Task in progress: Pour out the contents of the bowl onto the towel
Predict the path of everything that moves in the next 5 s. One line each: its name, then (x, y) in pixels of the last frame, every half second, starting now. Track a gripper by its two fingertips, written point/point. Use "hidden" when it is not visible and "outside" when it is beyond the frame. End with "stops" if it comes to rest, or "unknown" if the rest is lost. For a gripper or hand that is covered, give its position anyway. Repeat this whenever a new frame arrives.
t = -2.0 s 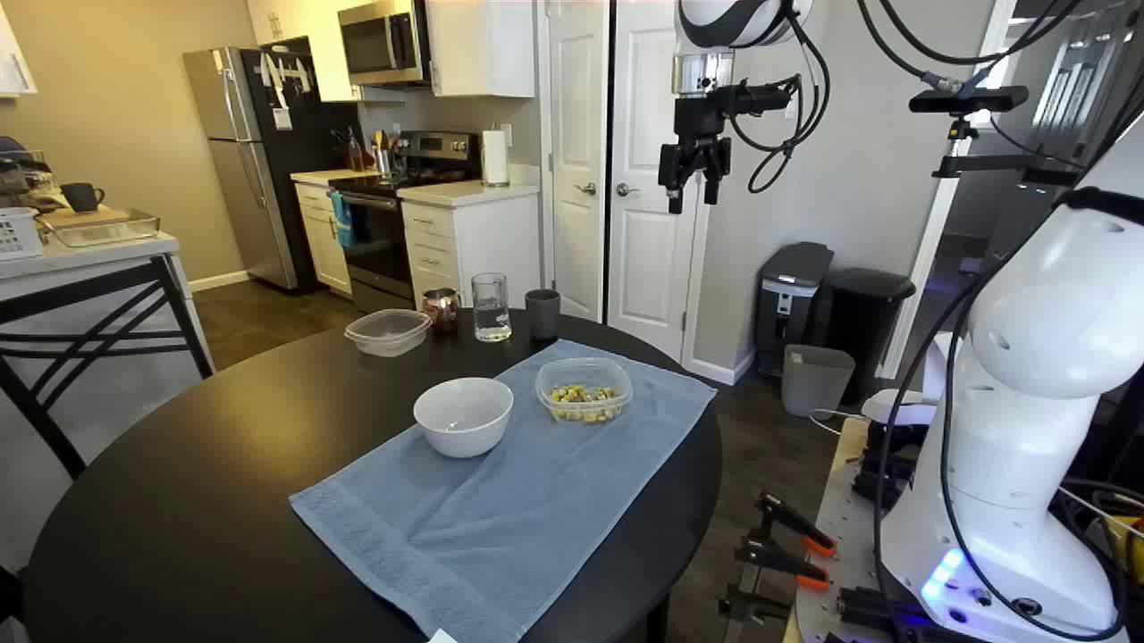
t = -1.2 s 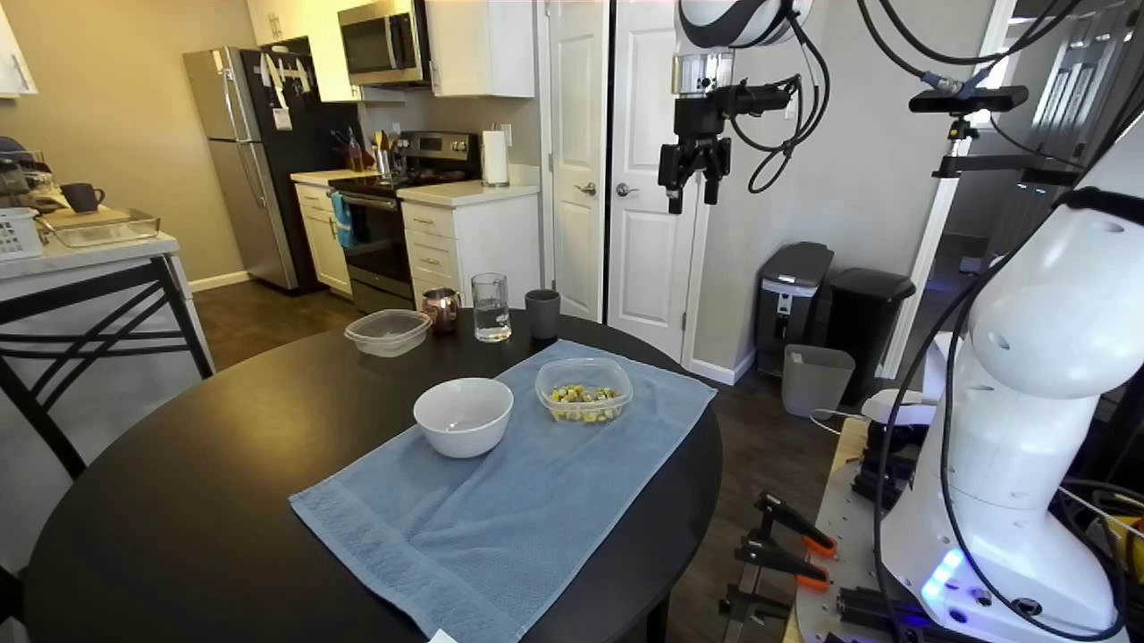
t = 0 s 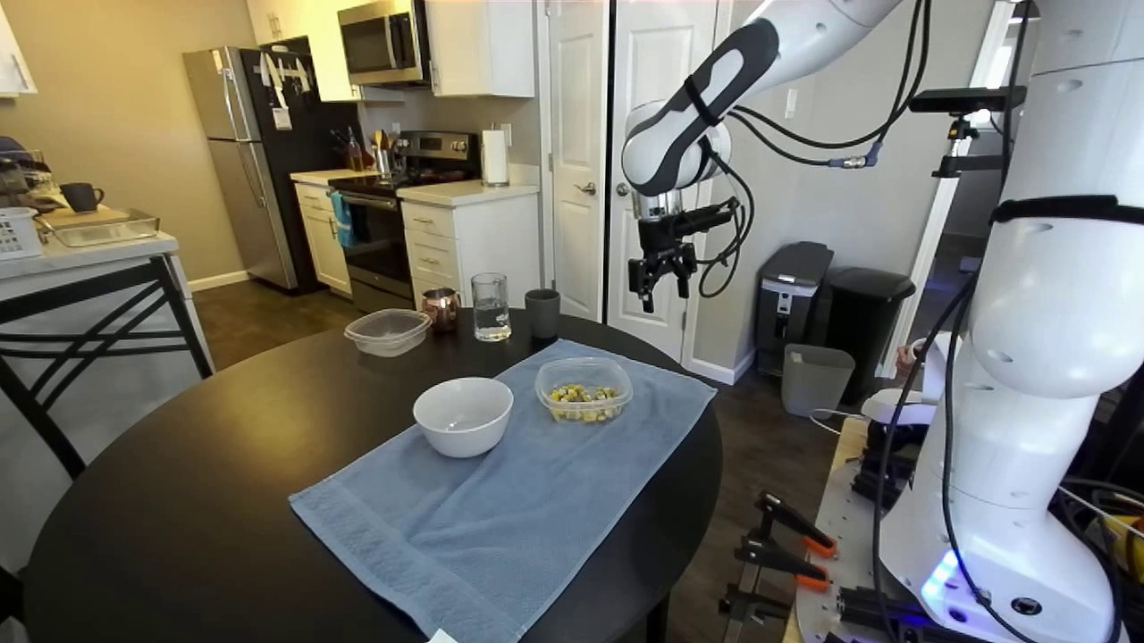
clear plastic bowl: (584, 391) (584, 391) (584, 391) (584, 391) (584, 391) (584, 391) (584, 388) (577, 380) (572, 368) (551, 340) (538, 318)
yellow wrapped candies: (583, 402) (583, 402) (583, 402) (583, 402) (583, 402) (583, 402) (582, 399) (577, 390) (572, 377) (550, 349) (536, 327)
gripper: (684, 298)/(651, 312) (661, 323)/(625, 335) (644, 325)/(610, 337) (639, 332)/(604, 343) (638, 349)/(604, 361) (634, 367)/(603, 379) (621, 375)/(605, 381) (608, 371)/(606, 372) (601, 356)/(599, 357) (578, 325)/(576, 326) (562, 297)/(561, 298)

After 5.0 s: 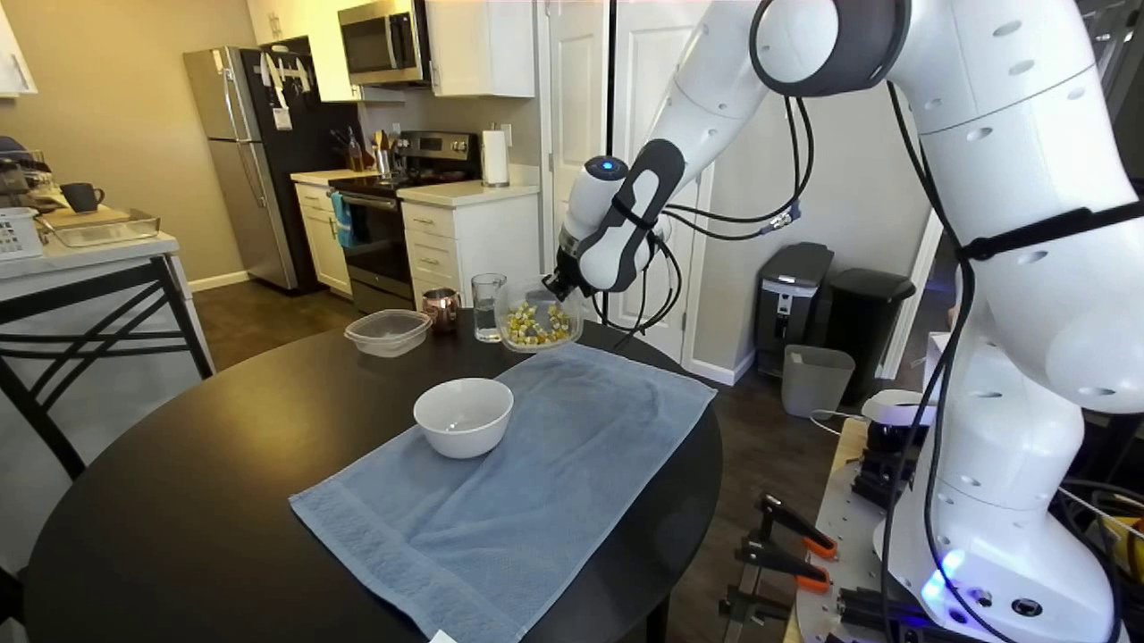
clear plastic bowl: (538, 318) (514, 311) (490, 309) (468, 304) (445, 294) (424, 288) (409, 284) (421, 286) (403, 298) (412, 306) (408, 311)
yellow wrapped candies: (536, 327) (512, 323) (488, 324) (467, 321) (441, 312) (422, 306) (408, 302) (419, 304) (401, 325) (408, 350) (403, 350)
gripper: (562, 297)/(561, 298) (539, 294)/(538, 295) (513, 280)/(512, 281) (499, 284)/(497, 285) (478, 270)/(476, 271) (442, 267)/(440, 267) (442, 255)/(440, 256) (453, 251)/(451, 253) (433, 260)/(431, 262) (444, 268)/(442, 269) (440, 273)/(438, 275)

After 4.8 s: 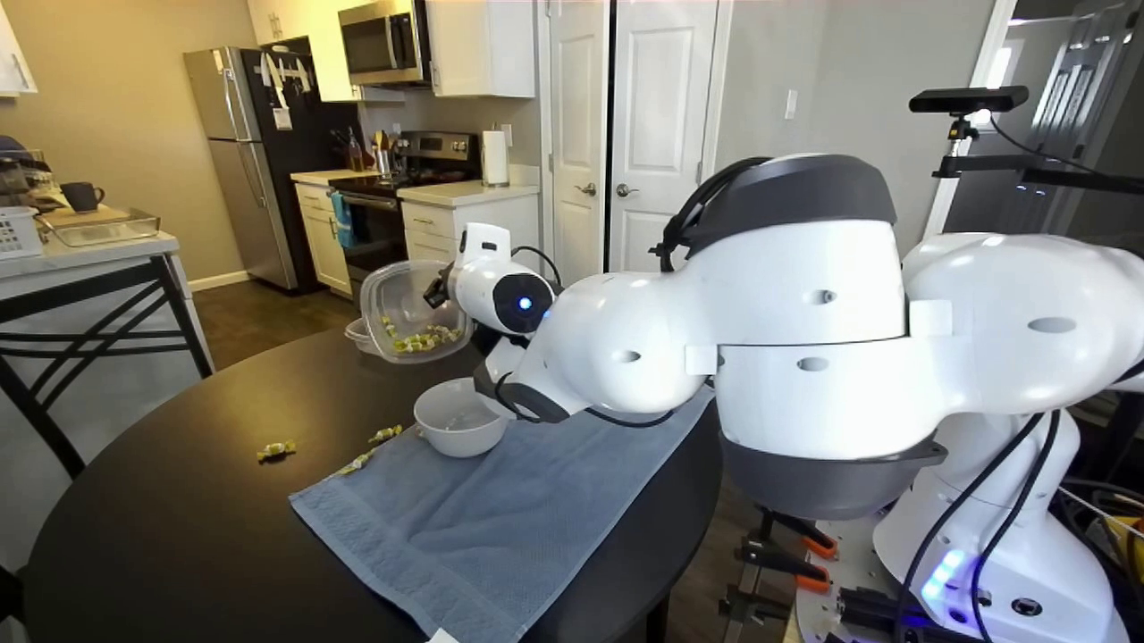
clear plastic bowl: (417, 311) (397, 311) (395, 316) (383, 273) (382, 250) (401, 262) (409, 288) (415, 281) (467, 281) (538, 304) (561, 330)
yellow wrapped candies: (408, 350) (397, 350) (397, 354) (386, 317) (385, 314) (395, 396) (396, 447) (394, 460) stops
gripper: (446, 273)/(445, 274) (427, 271)/(425, 272) (422, 272)/(420, 274) (437, 229)/(435, 231) (399, 198)/(397, 200) (425, 211)/(423, 213) (425, 234)/(424, 237) (422, 226)/(421, 229) (446, 220)/(446, 223) (540, 259)/(539, 262) (563, 289)/(562, 291)

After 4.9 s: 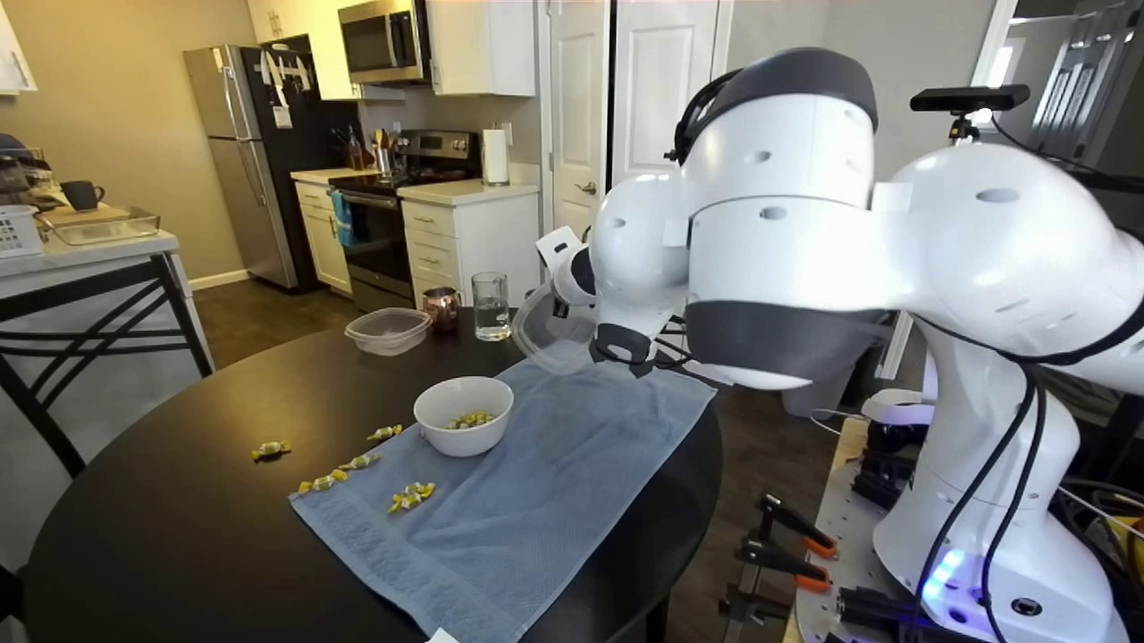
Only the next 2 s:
clear plastic bowl: (560, 329) (568, 341) (571, 354) (562, 372) (556, 393)
gripper: (560, 288)/(560, 290) (576, 304)/(575, 305) (579, 325)/(578, 327) (577, 349)/(575, 351) (580, 350)/(573, 357)

